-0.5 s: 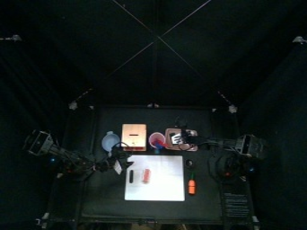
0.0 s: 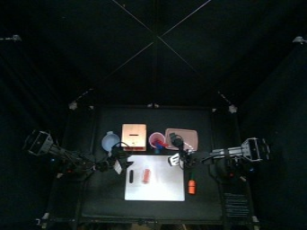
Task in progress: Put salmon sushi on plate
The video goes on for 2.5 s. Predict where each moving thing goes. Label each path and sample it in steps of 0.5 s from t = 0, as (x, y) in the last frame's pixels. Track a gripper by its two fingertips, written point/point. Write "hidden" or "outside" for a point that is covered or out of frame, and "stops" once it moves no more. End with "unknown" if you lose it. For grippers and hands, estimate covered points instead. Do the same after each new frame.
salmon sushi: (146, 176) (146, 176) (146, 176) (155, 174) (163, 171) (170, 170)
right gripper: (171, 164)/(169, 159) (152, 181)/(150, 175) (142, 181)/(140, 176) (151, 180)/(149, 175) (160, 179)/(158, 174) (166, 179)/(165, 173)

